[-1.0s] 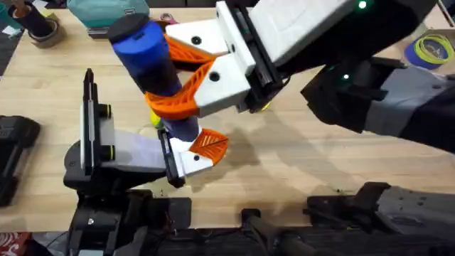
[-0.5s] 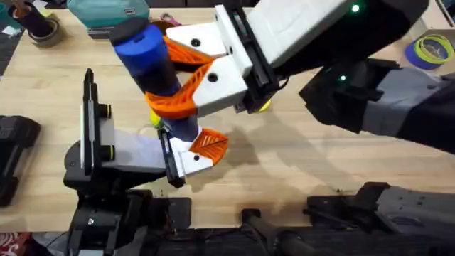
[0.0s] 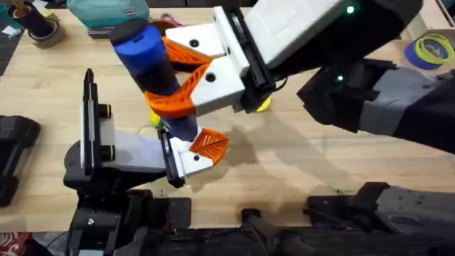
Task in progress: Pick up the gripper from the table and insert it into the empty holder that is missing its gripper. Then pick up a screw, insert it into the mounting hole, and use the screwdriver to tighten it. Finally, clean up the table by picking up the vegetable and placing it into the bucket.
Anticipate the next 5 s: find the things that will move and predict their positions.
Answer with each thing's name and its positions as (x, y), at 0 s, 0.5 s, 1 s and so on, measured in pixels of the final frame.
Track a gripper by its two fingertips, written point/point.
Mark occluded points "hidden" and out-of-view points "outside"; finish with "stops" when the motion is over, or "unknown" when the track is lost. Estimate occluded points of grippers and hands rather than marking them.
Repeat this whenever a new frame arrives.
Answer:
blue electric screwdriver: (157, 85) (157, 85) (157, 86) (158, 87) (158, 87) (187, 60) (223, 26) (272, 12) (313, 30) (316, 64) (315, 67)
right gripper: (145, 93)/(146, 53) (145, 94)/(145, 54) (145, 94)/(145, 54) (146, 95)/(146, 56) (146, 95)/(146, 57) outside outside outside (291, 33)/(301, 12) (299, 71)/(302, 54) (299, 88)/(304, 44)

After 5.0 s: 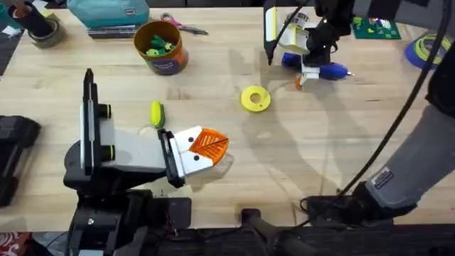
yellow and green toy corn: (157, 114) (157, 114) (157, 114) (157, 114) (157, 114) (157, 114) (156, 115) (154, 116) (154, 90) (154, 58) (154, 26)
left gripper: (227, 137)/(228, 140) (222, 124)/(232, 145) (216, 112)/(235, 151) (192, 84)/(220, 114) (148, 74)/(196, 78) (115, 99)/(165, 93) (120, 113)/(159, 107) (139, 117)/(162, 116) (144, 92)/(162, 91) (145, 60)/(162, 59) (146, 28)/(162, 26)
right gripper: (299, 88)/(304, 44) outside outside (339, 43)/(389, 18) (340, 78)/(387, 60) (340, 77)/(387, 58) (341, 75)/(388, 58) (342, 74)/(390, 58) (343, 72)/(391, 56) (343, 70)/(392, 53) (343, 68)/(392, 50)

